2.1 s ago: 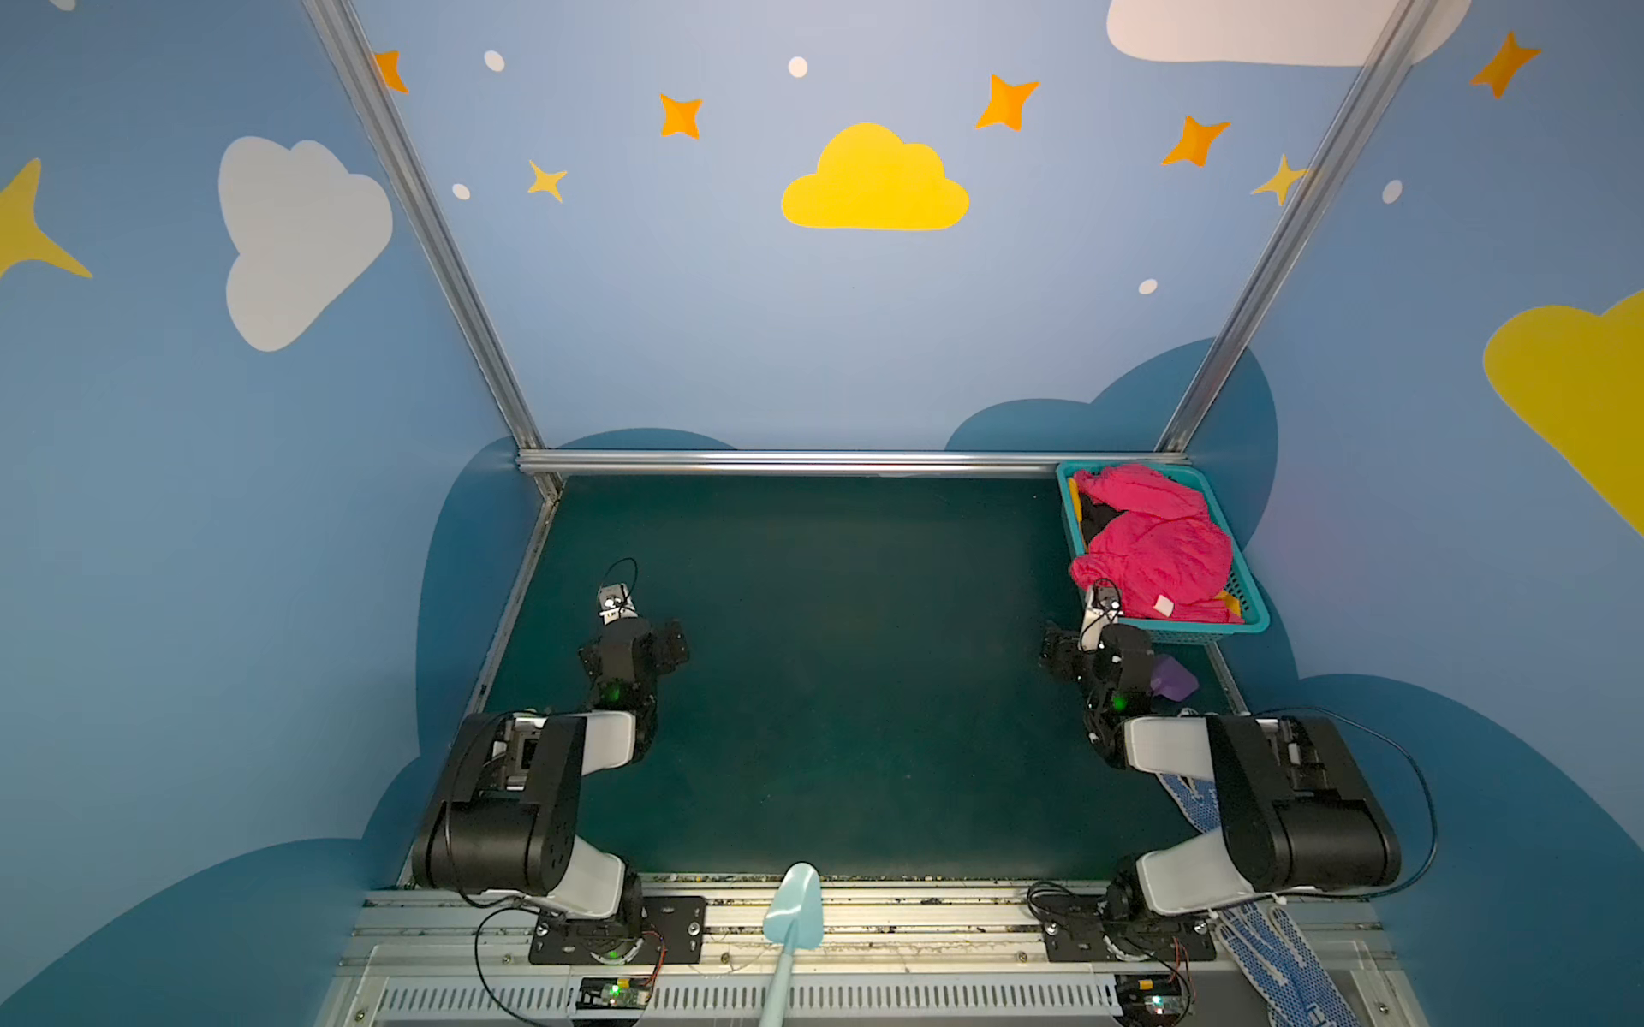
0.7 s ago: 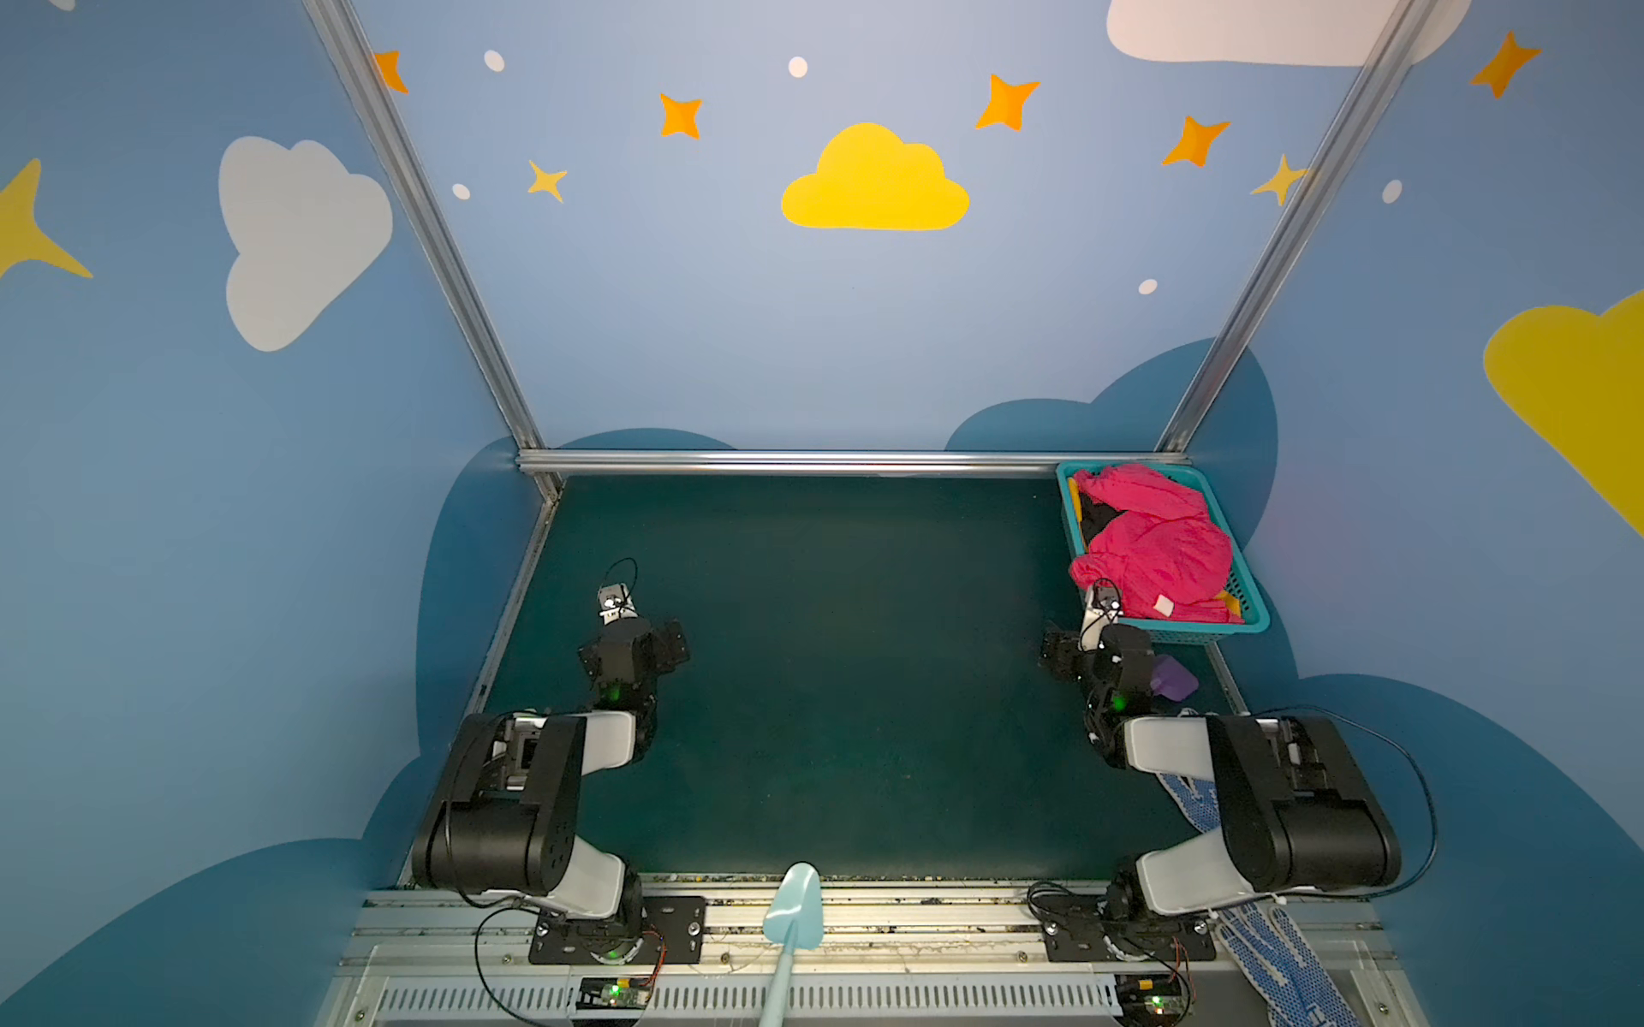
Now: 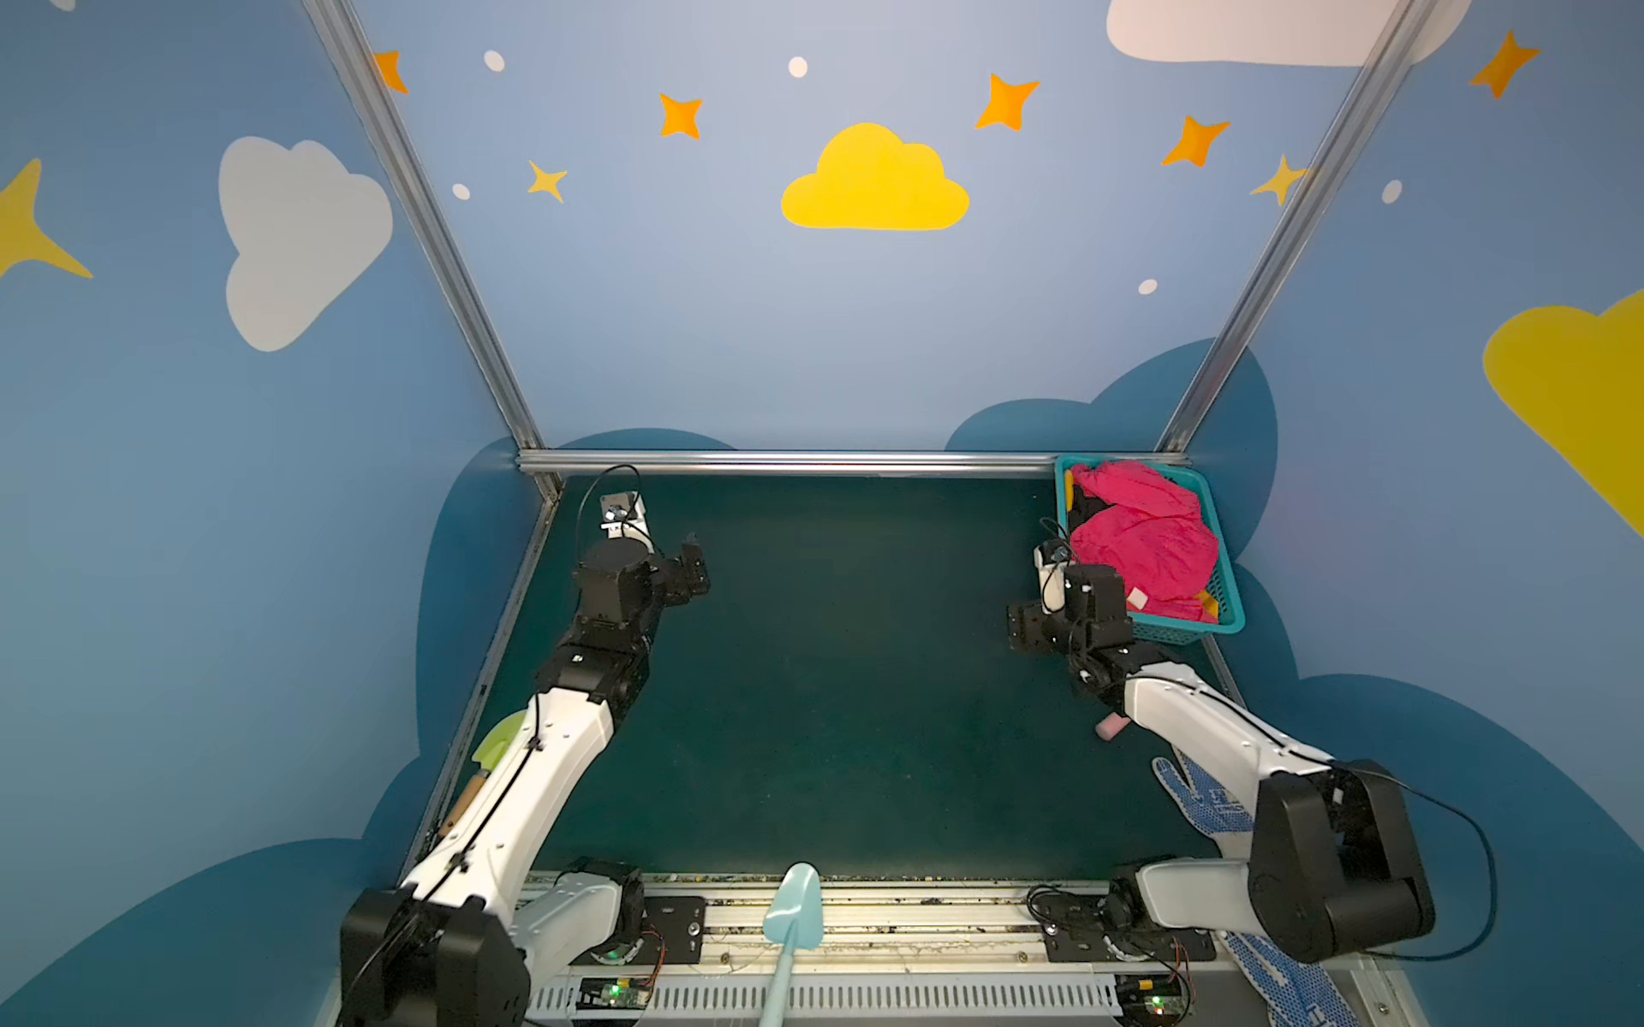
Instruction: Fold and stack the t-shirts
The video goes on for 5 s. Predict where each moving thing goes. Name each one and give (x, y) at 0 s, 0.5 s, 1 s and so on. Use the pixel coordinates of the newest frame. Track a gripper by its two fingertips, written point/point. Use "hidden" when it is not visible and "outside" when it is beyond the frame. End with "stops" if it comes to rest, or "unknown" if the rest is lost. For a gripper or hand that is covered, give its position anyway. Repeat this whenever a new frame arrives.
pink t-shirt: (1143, 542) (1138, 539) (1144, 539) (1148, 539) (1151, 539) (1151, 539) (1151, 539) (1151, 540) (1149, 542) (1131, 540) (1077, 544)
robot's left gripper: (620, 544)/(691, 541) (604, 563)/(679, 558) (636, 591)/(703, 589) (635, 595)/(702, 593) (637, 576)/(705, 570) (652, 571)/(717, 566) (658, 573)/(722, 569) (662, 574)/(724, 570) (666, 575)/(727, 572) stops
robot's right gripper: (1014, 607)/(1069, 599) (1049, 584)/(1110, 583) (1056, 556)/(1115, 557) (1078, 590)/(1135, 592) (1084, 580)/(1142, 588) (1077, 576)/(1120, 582) (1088, 576)/(1114, 579) (1100, 575)/(1102, 575) (1137, 529)/(1138, 529) (1156, 493)/(1157, 493) (1126, 436)/(1127, 436)

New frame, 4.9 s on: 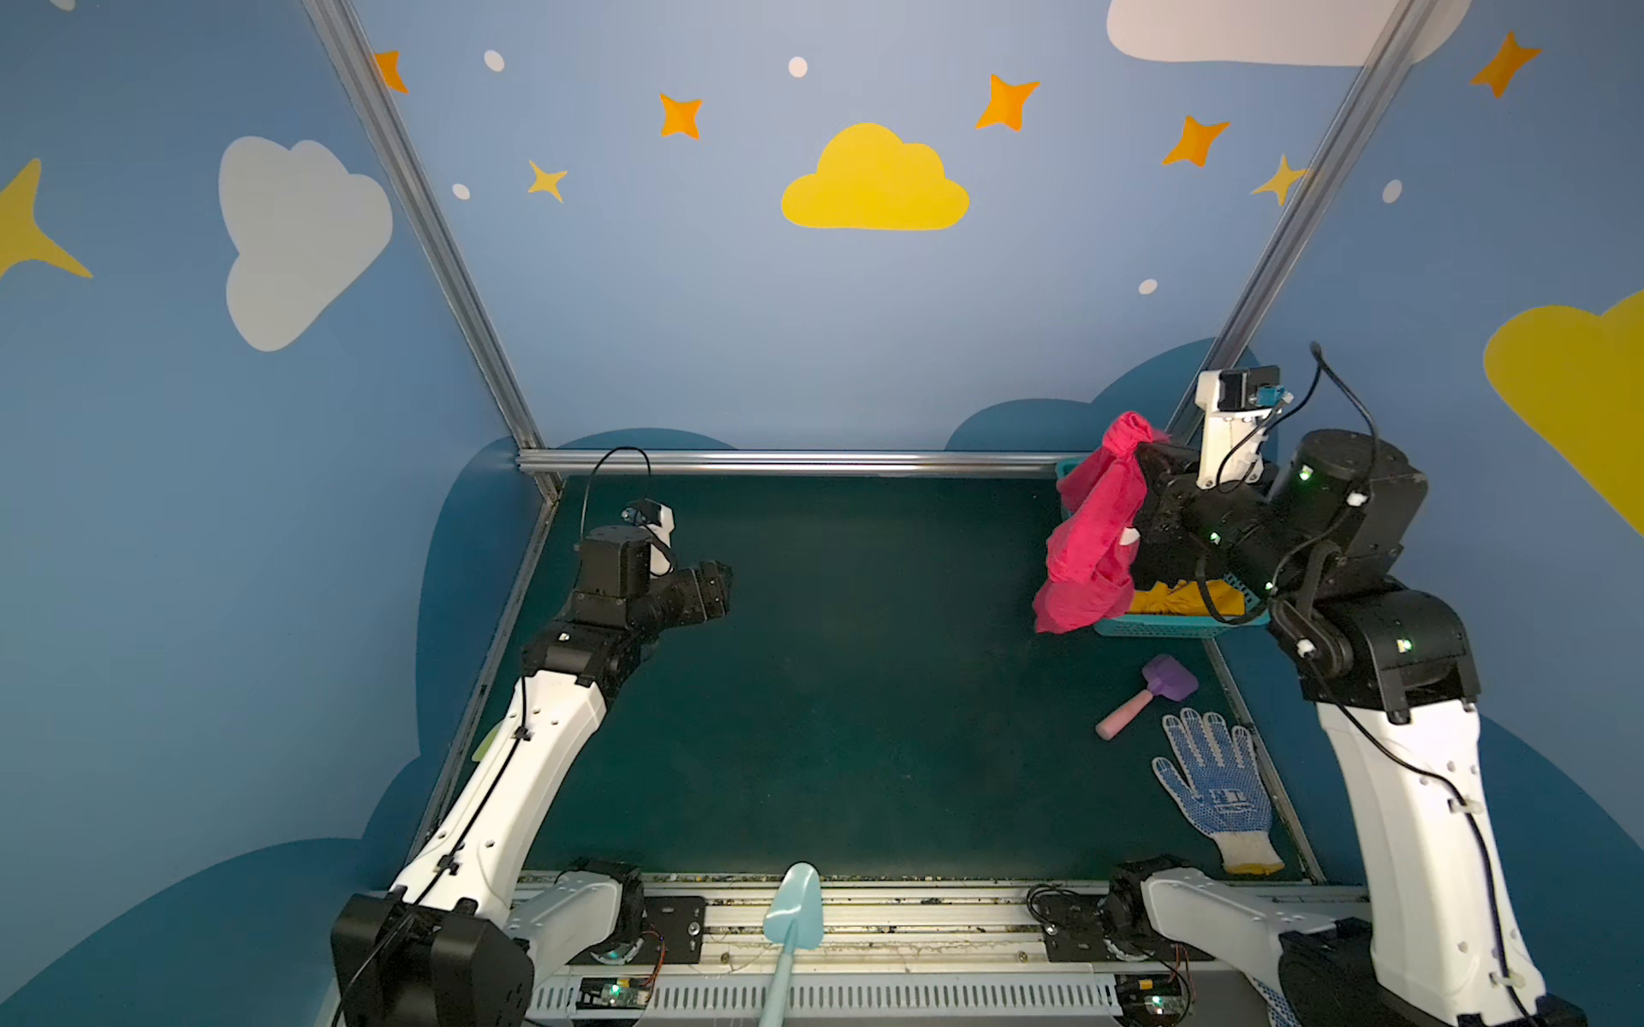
pink t-shirt: (1094, 534) (1007, 583) (949, 637) (904, 678) (904, 678) (904, 678) (906, 678) (879, 647) (850, 647) (869, 671) (873, 675)
robot's left gripper: (675, 577)/(730, 574) (675, 575)/(726, 573) (668, 574)/(719, 572) (644, 574)/(701, 567) (671, 601)/(720, 594) (720, 683)/(772, 684) (734, 692)/(761, 694) (733, 629)/(734, 629) (718, 616)/(727, 618) (707, 656)/(748, 668) (702, 628)/(756, 629)
robot's right gripper: (1140, 445)/(1141, 445) (1059, 431)/(1060, 430) (913, 506)/(913, 506) (761, 694)/(783, 681) (881, 582)/(926, 574) (974, 614)/(1020, 614) (970, 636)/(988, 636) (984, 595)/(985, 595) (1014, 601)/(1016, 601) (1011, 697)/(1049, 701) (1001, 640)/(1051, 643)

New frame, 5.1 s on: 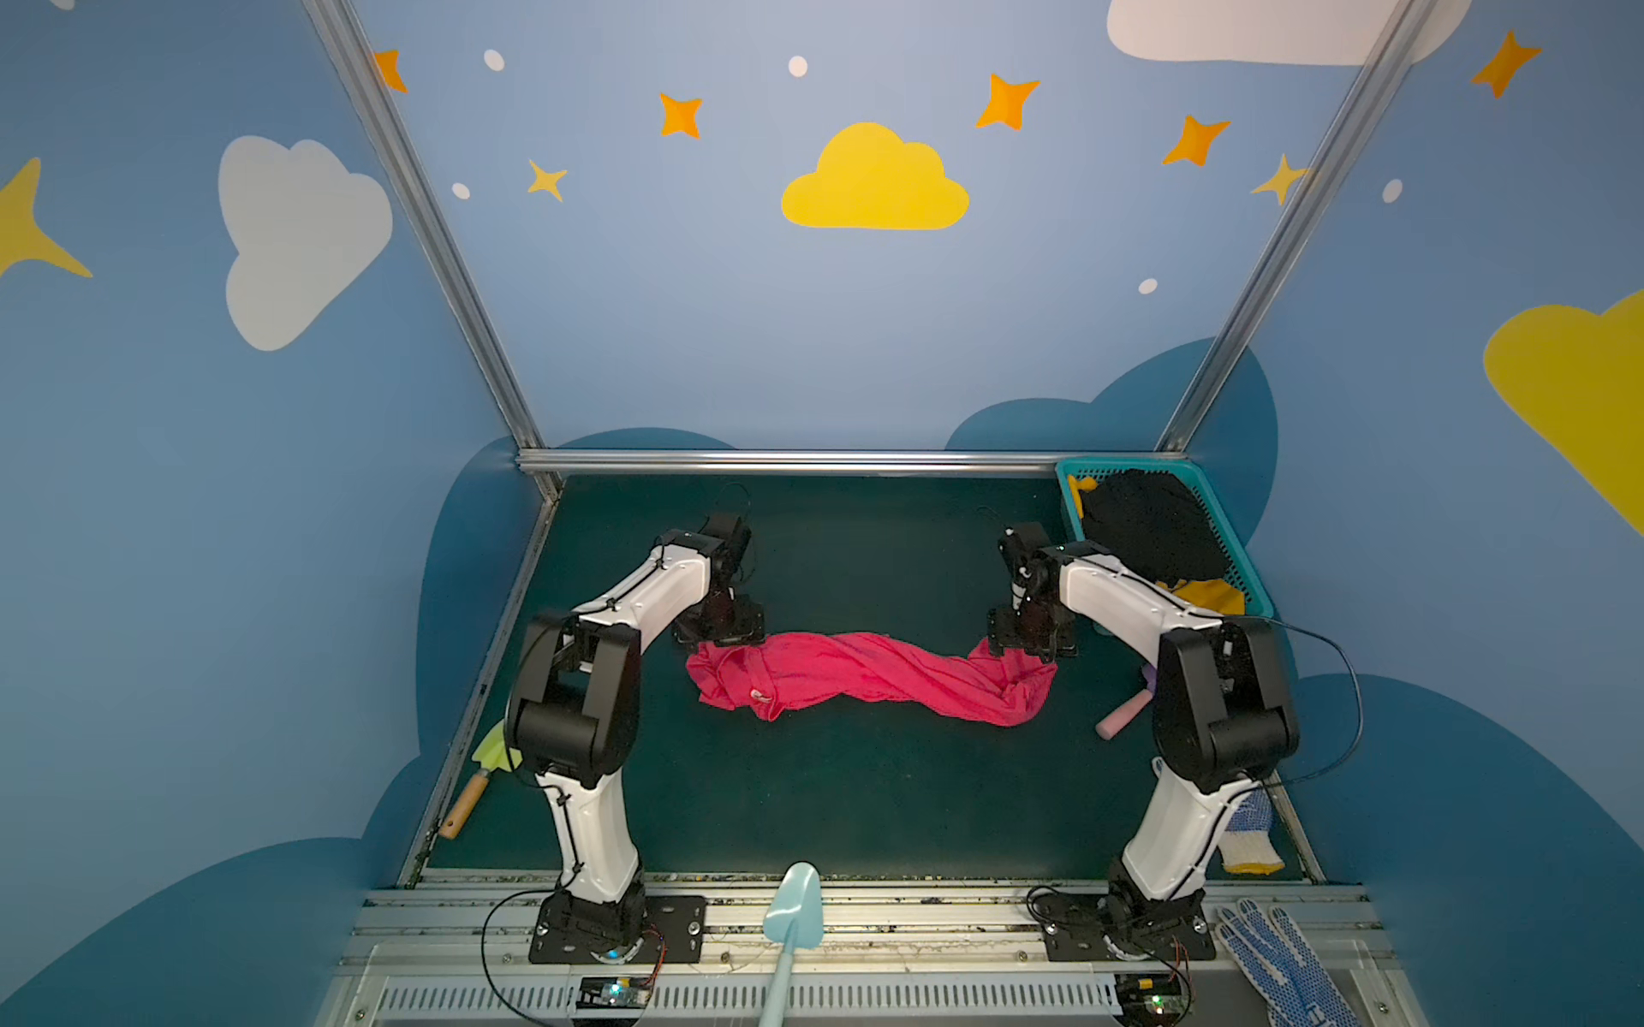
pink t-shirt: (873, 675) (868, 675) (850, 629) (912, 673) (843, 651) stops
robot's left gripper: (701, 646)/(754, 646) (726, 657)/(739, 656) (742, 577)/(743, 577) (772, 659)/(772, 659) (738, 556)/(739, 556) (714, 558)/(717, 558) (668, 556)/(719, 543) (745, 675)/(777, 675) (750, 757)/(783, 757) (764, 744)/(780, 745) (773, 731)/(774, 731)
robot's right gripper: (1000, 651)/(1047, 653) (1012, 669)/(1013, 669) (1026, 585)/(1026, 585) (1031, 674)/(1032, 674) (1051, 601)/(1052, 601) (1015, 617)/(1016, 617) (988, 600)/(1027, 605) (981, 638)/(1027, 641) stops

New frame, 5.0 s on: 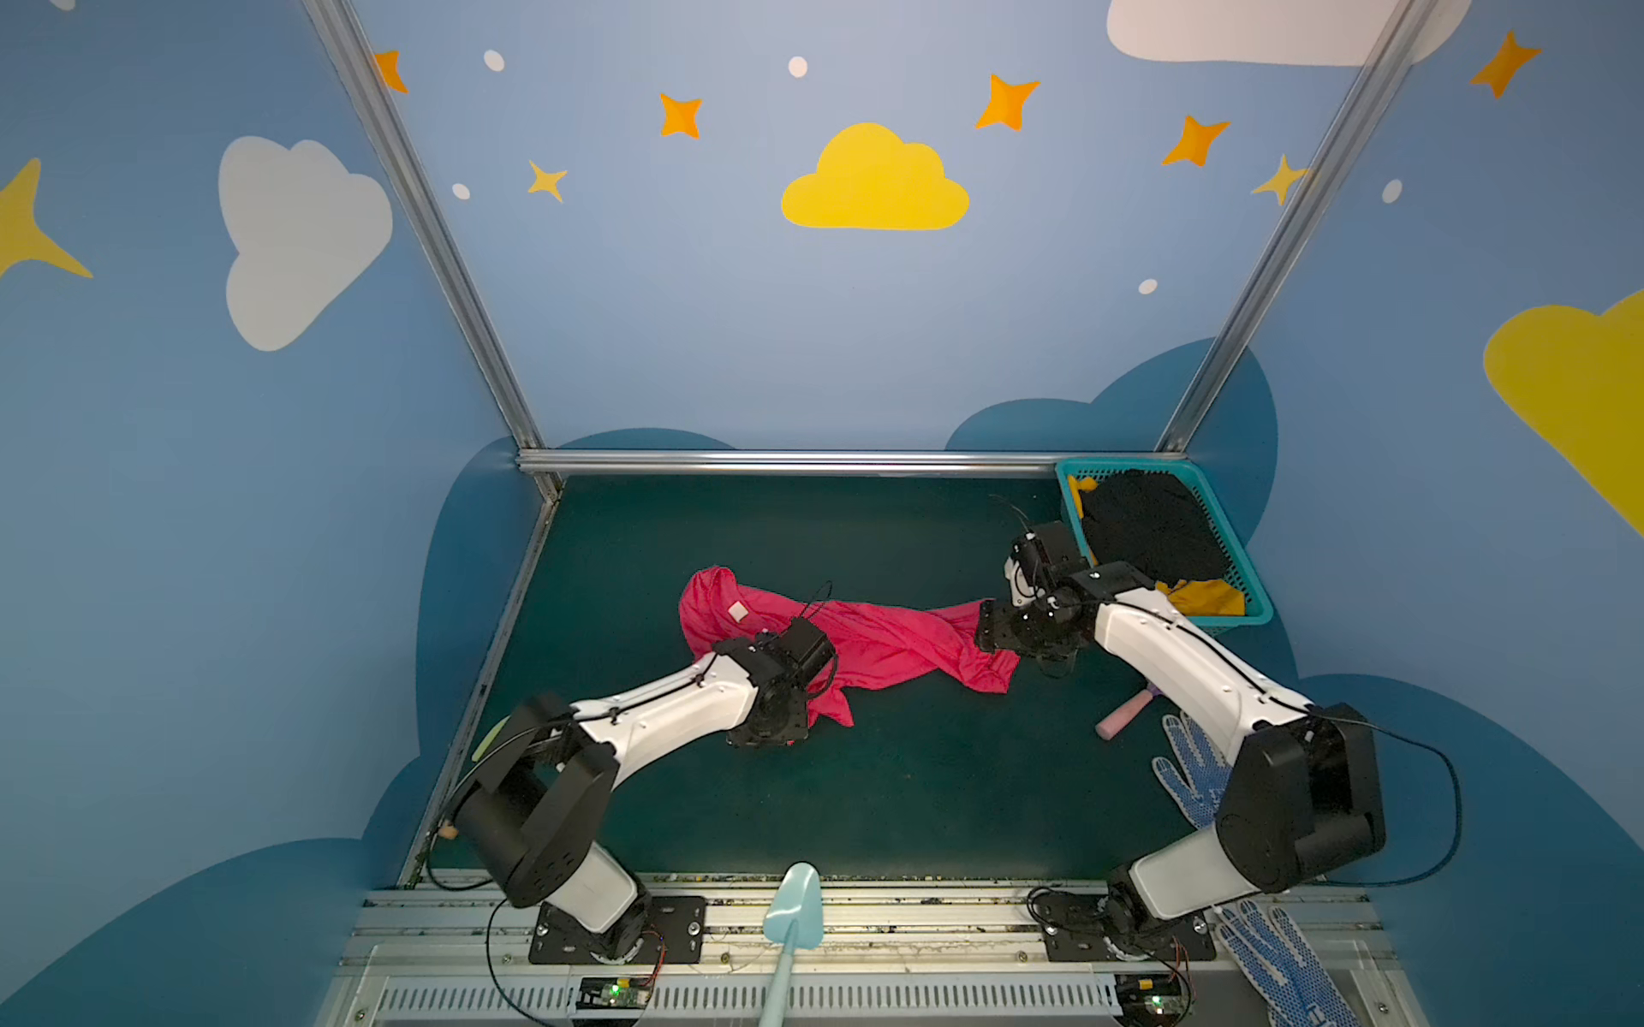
robot's left gripper: (773, 731)/(774, 731) (798, 636)/(798, 636) (771, 615)/(808, 616) (726, 661)/(768, 661) (752, 658)/(782, 655) (759, 655)/(777, 653) (760, 648)/(773, 646) (763, 642)/(774, 641) (762, 643)/(779, 640) (767, 647)/(768, 647) (743, 611)/(743, 611)

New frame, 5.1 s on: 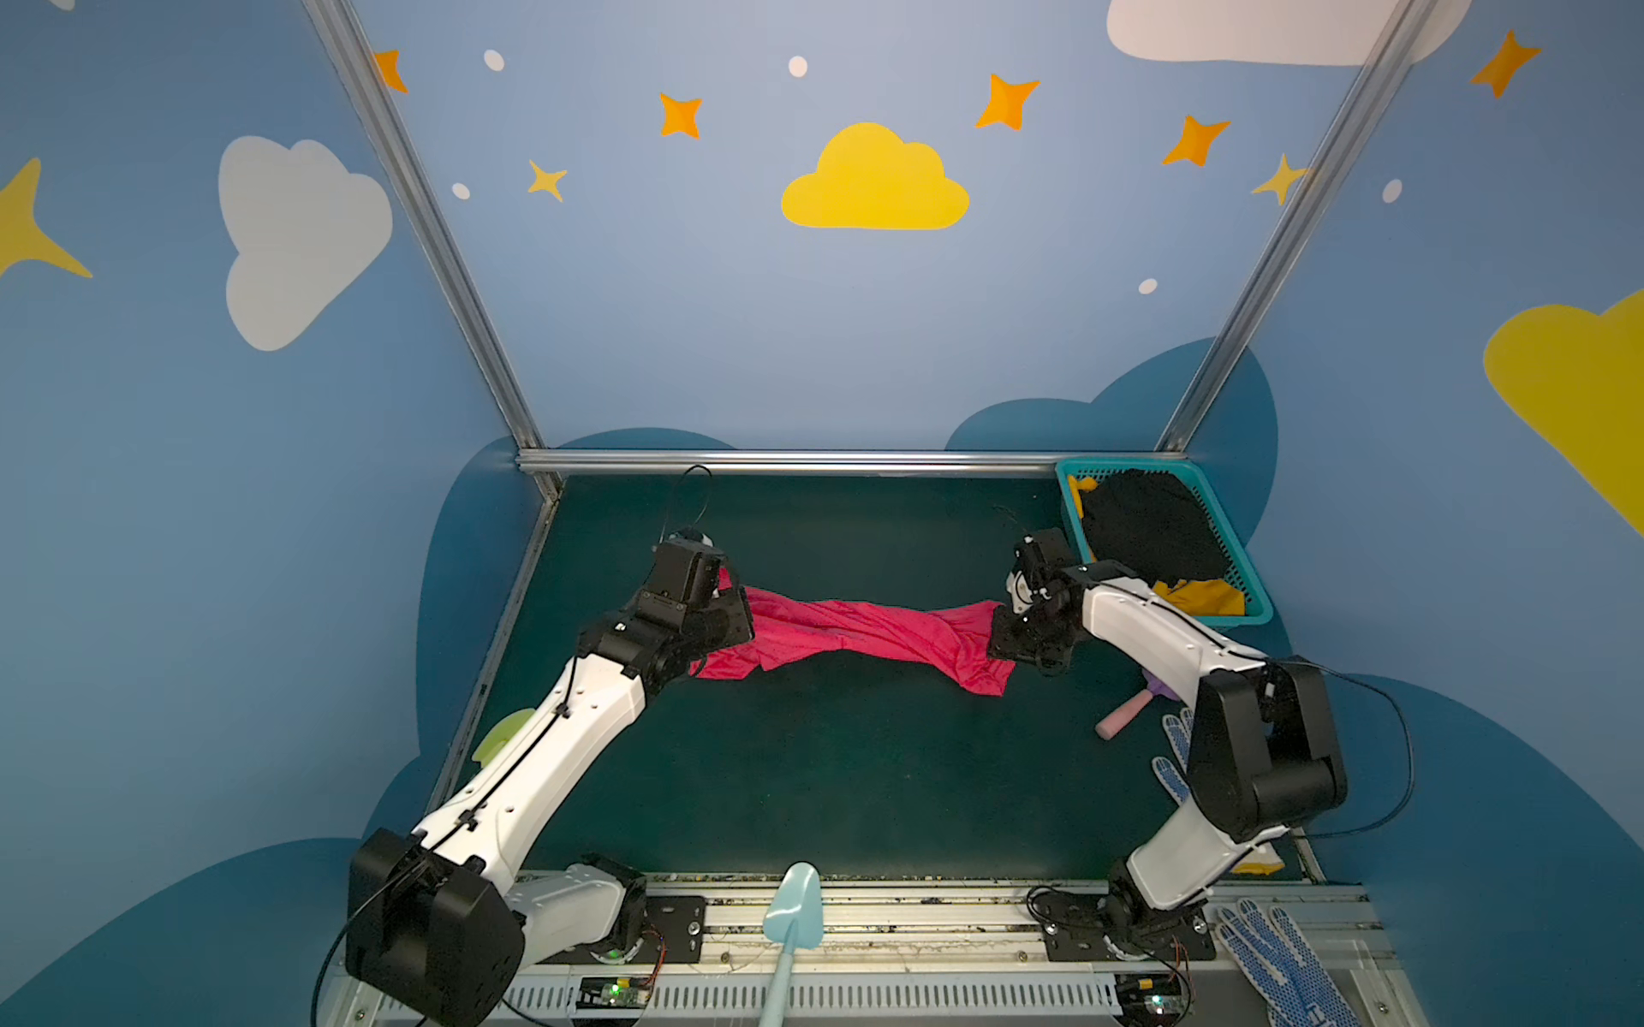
pink t-shirt: (837, 634) (834, 639) (832, 639) (832, 639) (832, 639) (832, 638) (834, 641) (817, 657) (799, 670) stops
robot's left gripper: (738, 611)/(738, 611) (729, 611)/(729, 611) (728, 611)/(728, 611) (728, 611)/(729, 611) (728, 611)/(728, 611) (683, 554)/(683, 554) (624, 532)/(624, 531) (598, 504)/(598, 504) (640, 515)/(640, 515) stops
robot's right gripper: (990, 651)/(1015, 656) (976, 648)/(992, 652) (953, 641)/(983, 647) (958, 645)/(978, 648) (964, 649)/(965, 649) (1008, 592)/(1009, 593) (1058, 570)/(1059, 570) (1035, 573)/(1035, 573) (972, 589)/(1017, 589) (879, 732)/(922, 716) (851, 765)/(875, 749)

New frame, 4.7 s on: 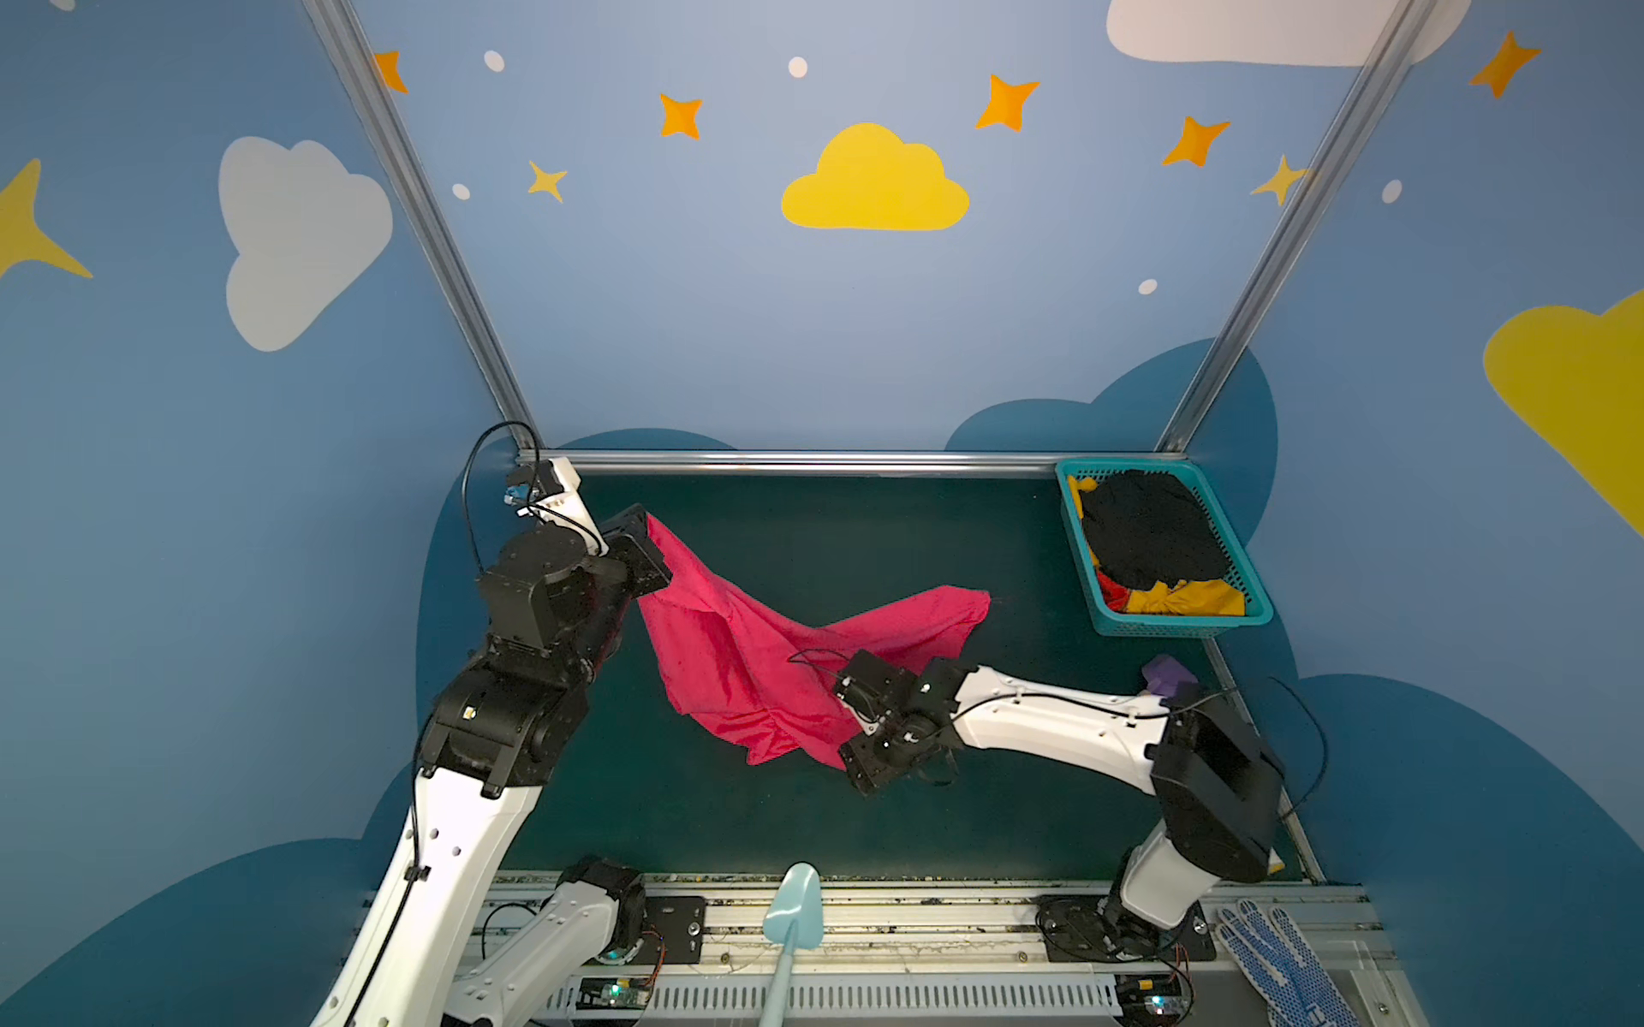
robot's left gripper: (638, 509)/(638, 509) (632, 510)/(632, 510) (630, 513)/(630, 512) (657, 533)/(657, 533) stops
robot's right gripper: (854, 775)/(895, 751) (859, 765)/(868, 758) (874, 723)/(874, 723) (870, 661)/(876, 660) (892, 637)/(919, 635) (884, 685)/(901, 683) (864, 670)/(889, 669) (875, 669)/(875, 669) (872, 655)/(887, 655) (869, 669)/(889, 669) (874, 673)/(884, 673)

